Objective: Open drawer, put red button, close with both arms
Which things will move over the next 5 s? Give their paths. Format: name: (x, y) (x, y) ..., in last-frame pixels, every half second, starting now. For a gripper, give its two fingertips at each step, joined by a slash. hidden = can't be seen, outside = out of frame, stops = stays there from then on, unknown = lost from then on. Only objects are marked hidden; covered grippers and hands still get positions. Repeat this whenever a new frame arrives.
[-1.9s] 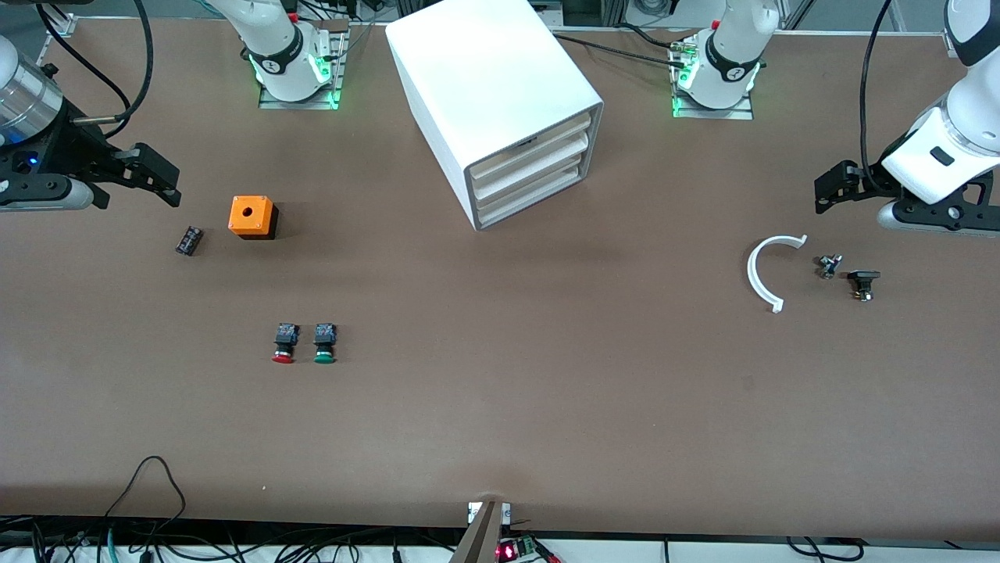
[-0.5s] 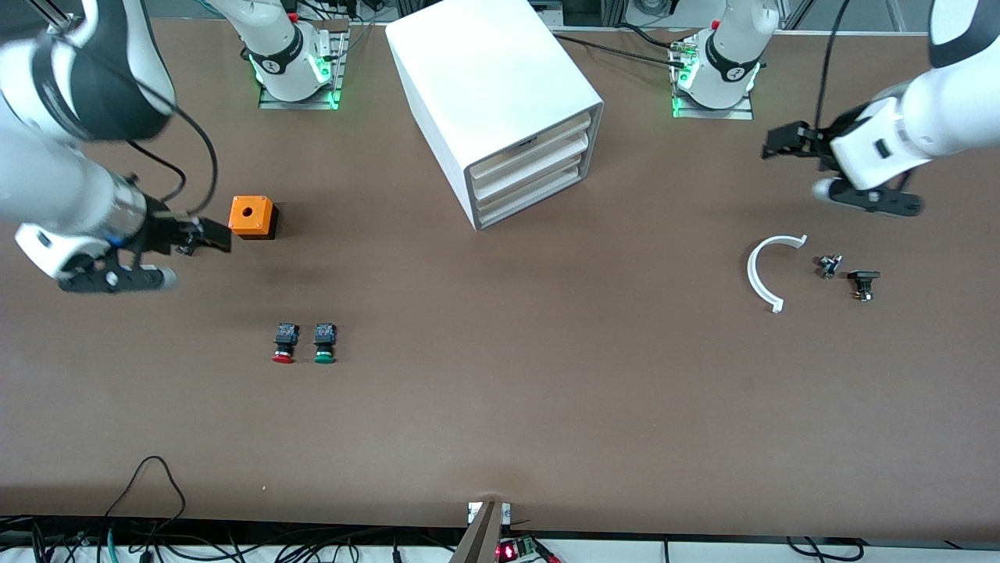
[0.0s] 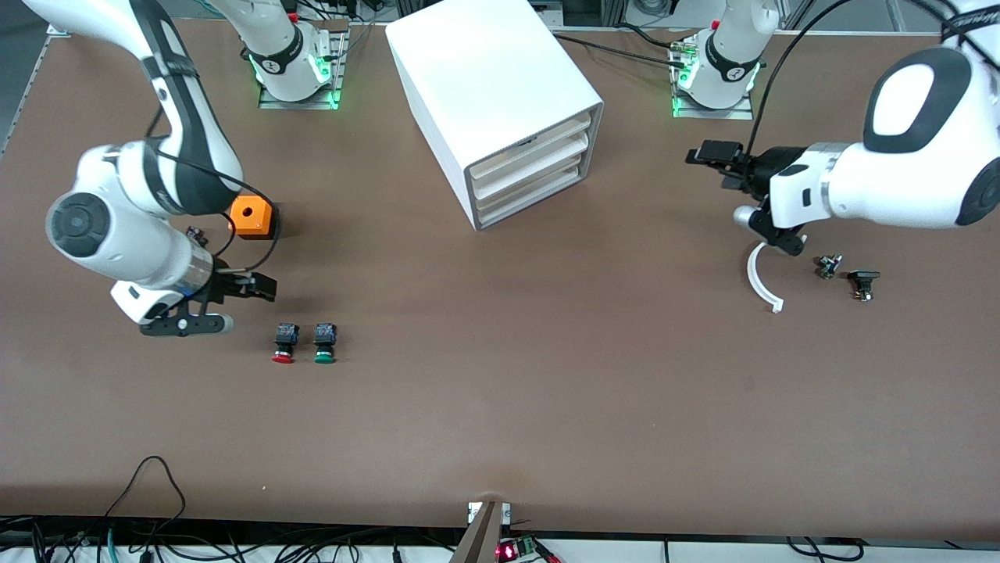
red push button: (286, 342) (286, 342) (286, 342) (286, 342) (285, 343) (276, 344) (267, 334) (299, 312) (357, 287) (428, 260) (503, 232)
white drawer: (506, 125) (506, 125) (506, 125) (506, 125) (506, 125) (506, 125) (521, 147) (547, 180) (555, 194) stops
robot's left gripper: (687, 158)/(719, 181) (631, 178)/(648, 206) (586, 174)/(594, 194) (566, 167)/(569, 186) (551, 153)/(552, 169) (549, 156)/(549, 159) (565, 174)/(565, 178) (601, 206)/(602, 210) (611, 216)/(612, 219) (642, 217)/(647, 234) (694, 216)/(720, 233)
robot's right gripper: (223, 299)/(270, 297) (250, 324)/(292, 322) (261, 334)/(300, 333) (265, 335)/(299, 333) (275, 336)/(292, 335) (271, 337)/(288, 336) (252, 325)/(272, 325) (284, 297)/(304, 302) (358, 266)/(377, 277) (429, 236)/(446, 250) (511, 211)/(525, 226)

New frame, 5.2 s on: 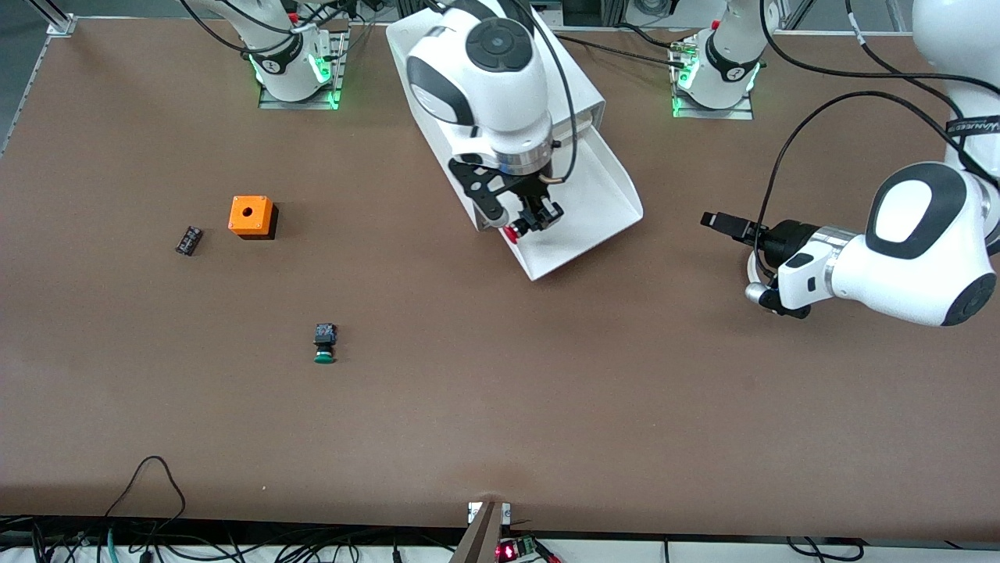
red push button: (527, 224) (539, 229) (551, 235) (561, 239) (561, 239) (561, 239) (561, 239) (561, 239) (551, 225) (533, 198) (519, 178)
white drawer: (555, 195) (555, 195) (555, 195) (555, 195) (555, 195) (555, 195) (555, 195) (555, 195) (545, 182) (528, 156) (515, 136)
robot's left gripper: (704, 218)/(736, 232) (742, 227)/(794, 239) (772, 246)/(830, 255) (771, 260)/(829, 259) (746, 282)/(798, 272) (683, 306)/(726, 290) (611, 298)/(647, 281) (585, 279)/(621, 262) (565, 257)/(602, 241) (547, 222)/(586, 209) (530, 198)/(569, 185)
robot's right gripper: (531, 211)/(543, 226) (560, 225)/(570, 239) (565, 226)/(575, 245) (559, 215)/(578, 251) (506, 244)/(533, 282) (399, 286)/(437, 317) (321, 310)/(364, 327) (251, 309)/(296, 317) (193, 288)/(243, 289) (146, 235)/(205, 238) (121, 205)/(184, 208)

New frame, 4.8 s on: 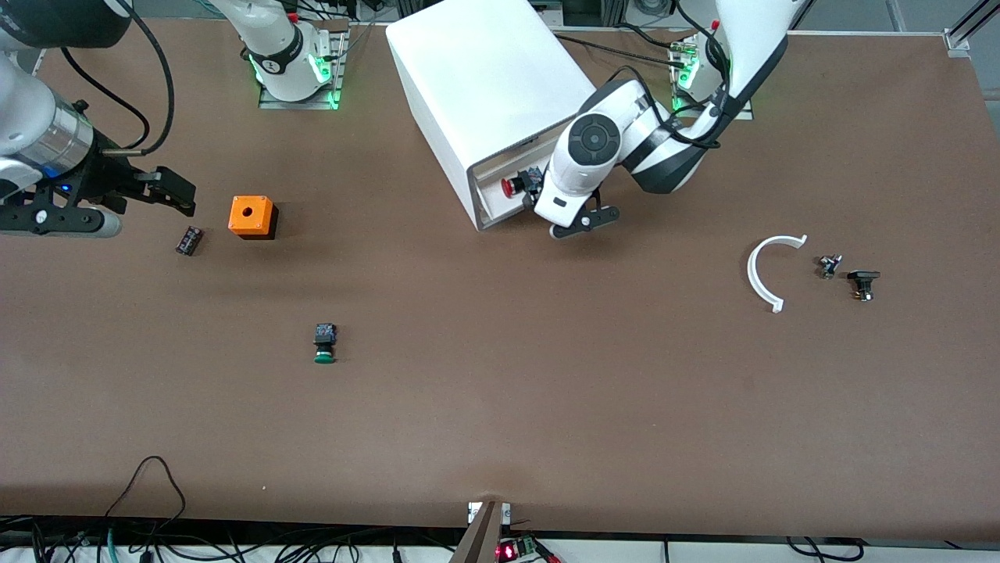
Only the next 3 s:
robot's left gripper: (536, 206)/(575, 193) (527, 192)/(566, 181) (523, 186)/(562, 175) (531, 194)/(572, 180) (601, 220)/(649, 211) (706, 244)/(760, 246) (801, 235)/(862, 243)
robot's right gripper: (126, 208)/(188, 210) (112, 205)/(176, 209) (101, 206)/(165, 212) (103, 206)/(168, 212) (95, 204)/(160, 210) (88, 194)/(155, 199) (93, 196)/(158, 198)

